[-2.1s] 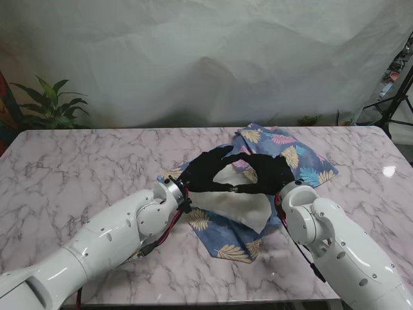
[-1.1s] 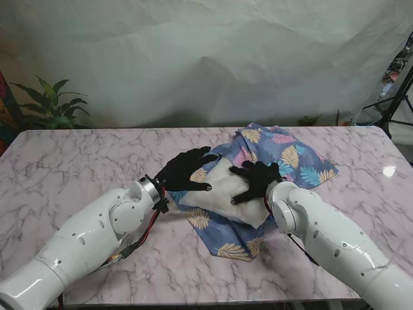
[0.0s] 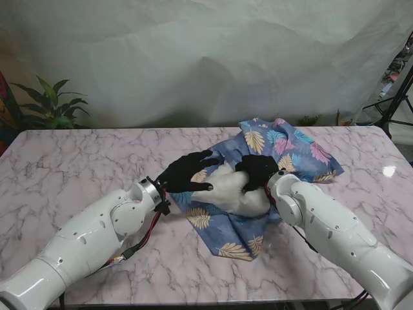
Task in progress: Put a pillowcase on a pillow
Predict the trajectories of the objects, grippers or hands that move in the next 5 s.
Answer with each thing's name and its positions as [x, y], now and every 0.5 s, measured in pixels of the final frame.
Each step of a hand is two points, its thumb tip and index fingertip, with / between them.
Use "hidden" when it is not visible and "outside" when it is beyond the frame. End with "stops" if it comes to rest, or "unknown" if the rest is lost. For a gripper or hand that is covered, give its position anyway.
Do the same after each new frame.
small white pillow: [235, 190] [243, 182] [246, 179] [251, 173] [251, 173] [250, 174] [250, 174] [249, 172] [246, 176] [244, 174] [242, 178]
blue leaf-patterned pillowcase: [253, 181] [264, 181] [272, 180] [279, 180] [279, 181] [278, 181] [277, 182] [277, 186] [277, 190] [272, 194] [271, 196]
left black-gloved robot hand: [213, 187]/[219, 161] [217, 193]/[230, 192] [220, 197]/[235, 205] [224, 211]/[241, 212] [233, 212]/[247, 210] [241, 212]/[253, 208] [249, 212]/[259, 206] [238, 228]/[259, 209] [245, 237]/[263, 219] [244, 226]/[254, 213] [240, 234]/[254, 219]
right black-gloved robot hand: [243, 190]/[236, 168] [251, 179]/[249, 160] [256, 176]/[259, 157] [261, 171]/[266, 154] [260, 170]/[266, 154] [259, 170]/[266, 154] [259, 170]/[265, 154] [259, 167]/[266, 151] [256, 171]/[260, 154] [255, 170]/[259, 154] [253, 174]/[256, 158]

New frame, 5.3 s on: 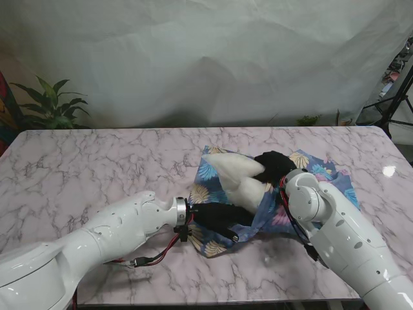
small white pillow: [241, 180] [240, 185] [238, 189] [236, 188] [233, 186] [231, 185] [230, 183] [234, 178] [239, 172] [242, 171] [236, 183]
blue leaf-patterned pillowcase: [270, 197] [269, 198] [270, 200] [270, 200] [269, 199] [266, 198] [261, 198] [264, 196] [267, 194] [269, 194] [267, 199]
left black-gloved robot hand: [237, 239]/[254, 223] [224, 232]/[242, 218] [216, 227]/[228, 215] [209, 219]/[215, 205] [205, 204]/[210, 191] [211, 192]/[216, 180] [221, 183]/[227, 171] [224, 187]/[228, 175] [226, 191]/[229, 180] [227, 193]/[230, 181] [226, 187]/[229, 176]
right black-gloved robot hand: [252, 177]/[254, 160] [252, 182]/[253, 164] [253, 187]/[251, 169] [254, 189]/[249, 172] [254, 189]/[246, 174] [249, 189]/[241, 174] [241, 189]/[232, 172] [245, 181]/[242, 166] [249, 173]/[251, 158] [252, 172]/[256, 157] [248, 189]/[240, 172]

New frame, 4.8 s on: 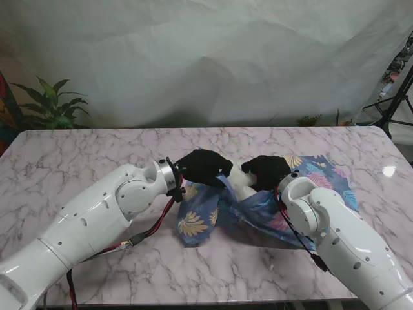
small white pillow: [237, 181] [236, 186] [237, 185] [238, 184] [238, 186] [234, 189] [237, 192] [238, 193] [238, 194] [240, 196] [241, 196]
blue leaf-patterned pillowcase: [268, 198] [267, 200] [268, 200] [268, 200] [268, 200] [268, 201] [272, 201] [276, 202] stops
left black-gloved robot hand: [225, 185]/[228, 175] [228, 190]/[229, 178] [233, 195]/[235, 184] [230, 195]/[232, 184] [230, 198]/[231, 187] [225, 197]/[226, 187] [228, 199]/[236, 186] [219, 216]/[240, 202] [228, 228]/[248, 208] [227, 230]/[243, 215] [218, 235]/[245, 217]
right black-gloved robot hand: [251, 187]/[244, 170] [243, 192]/[234, 176] [239, 189]/[240, 169] [239, 164]/[247, 153] [243, 178]/[237, 177] [236, 210]/[233, 196] [248, 218]/[243, 209] [252, 218]/[247, 211] [252, 219]/[247, 211] [252, 219]/[247, 215] [253, 220]/[247, 216]

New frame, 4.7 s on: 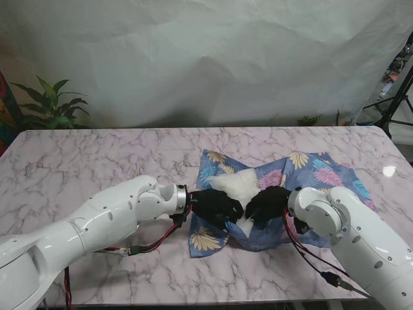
left black-gloved robot hand: [226, 231]/[241, 217] [219, 238]/[243, 220] [218, 243]/[235, 228] [215, 244]/[223, 231] [212, 236]/[221, 225] [208, 224]/[217, 212] [205, 217]/[213, 203] [204, 213]/[211, 199] [202, 216]/[209, 203] [196, 227]/[207, 217] [196, 227]/[197, 213]

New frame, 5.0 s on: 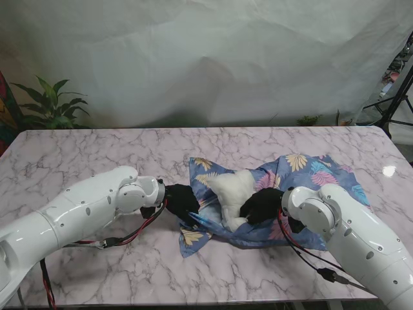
small white pillow: [234, 196] [234, 196] [233, 196] [230, 197] [228, 200] [228, 206] [228, 213] [229, 216] [229, 219] [229, 222] [229, 222]
blue leaf-patterned pillowcase: [272, 204] [272, 204] [271, 203] [271, 204] [271, 205] [271, 208] [272, 214] [278, 222] [281, 226] stops
left black-gloved robot hand: [196, 227]/[197, 213] [192, 217]/[198, 202] [188, 216]/[198, 204] [188, 223]/[199, 212] [189, 227]/[199, 216] [187, 226]/[198, 215] [185, 223]/[197, 213] [186, 226]/[204, 213] [188, 223]/[207, 210] [191, 211]/[205, 203] [205, 205]/[219, 202]
right black-gloved robot hand: [247, 220]/[241, 216] [246, 220]/[240, 216] [245, 218]/[240, 214] [240, 201]/[238, 197] [227, 191]/[222, 186] [222, 200]/[212, 194] [231, 217]/[219, 212] [233, 220]/[221, 214] stops

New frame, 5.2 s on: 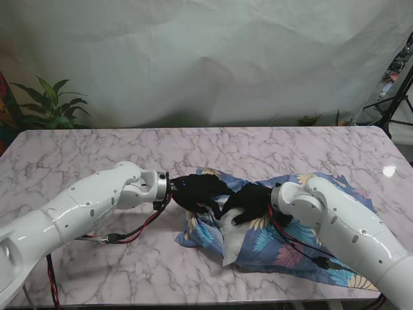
small white pillow: [230, 223] [232, 225] [232, 224] [230, 221] [231, 221] [231, 221] [231, 221] [228, 216] [226, 211] [225, 208] [226, 212]
left black-gloved robot hand: [207, 212]/[219, 218] [202, 226]/[226, 209] [199, 228]/[223, 207] [198, 218]/[213, 209] [193, 221]/[211, 216] [188, 224]/[209, 223] [186, 221]/[195, 212] [195, 200]/[199, 190] [203, 195]/[210, 185] [212, 191]/[222, 180] [218, 198]/[229, 190]
right black-gloved robot hand: [233, 222]/[221, 215] [235, 222]/[224, 215] [236, 222]/[224, 215] [235, 222]/[224, 214] [236, 222]/[224, 214] [236, 222]/[225, 214] [236, 220]/[225, 214] [234, 219]/[223, 213] [229, 205]/[223, 198] [226, 199]/[223, 189] [229, 197]/[225, 186]

